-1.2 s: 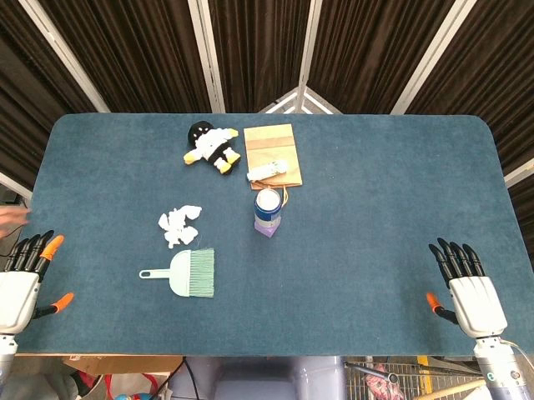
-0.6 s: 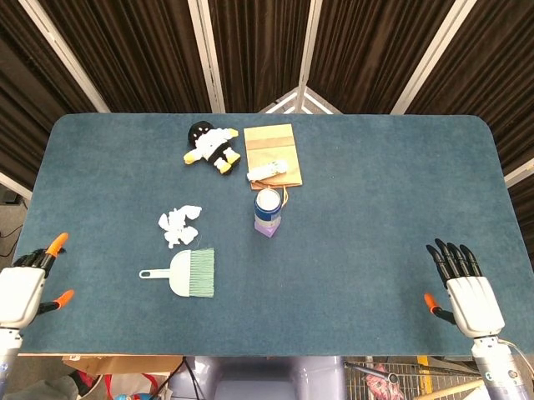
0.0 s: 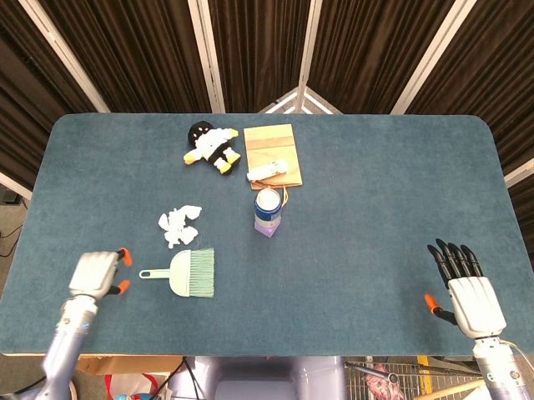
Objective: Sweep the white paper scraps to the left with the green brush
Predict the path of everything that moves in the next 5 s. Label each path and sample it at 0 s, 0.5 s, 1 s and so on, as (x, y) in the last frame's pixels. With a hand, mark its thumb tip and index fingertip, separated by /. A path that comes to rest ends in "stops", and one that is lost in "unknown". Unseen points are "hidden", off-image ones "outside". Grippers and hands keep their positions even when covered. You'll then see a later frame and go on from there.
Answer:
green hand brush: (184, 273) (185, 273) (185, 273) (194, 242) (192, 227) (108, 206) (143, 217) (146, 233) (49, 224) (98, 219) (177, 271)
large white paper scrap: (172, 220) (172, 220) (172, 220) (172, 220) (172, 220) hidden (107, 203) stops
white paper scrap: (189, 212) (189, 212) (189, 212) (189, 212) (186, 213) (139, 221) hidden (132, 217) stops
white paper scrap: (173, 238) (173, 238) (173, 238) (173, 238) (173, 238) (135, 229) (128, 228) (127, 228) (121, 233) stops
white paper scrap: (189, 235) (189, 235) (189, 235) hidden (186, 235) (141, 236) (129, 237) (129, 237) (108, 249) (118, 263) hidden
left robot hand: (128, 282)/(129, 264) (152, 281)/(153, 267) (157, 281)/(159, 267) (164, 244)/(168, 229) (166, 229)/(169, 215) (80, 214)/(80, 200) (113, 223)/(115, 208) (116, 238)/(119, 223) (16, 235)/(13, 220) (65, 231)/(65, 215) (146, 273)/(149, 259)

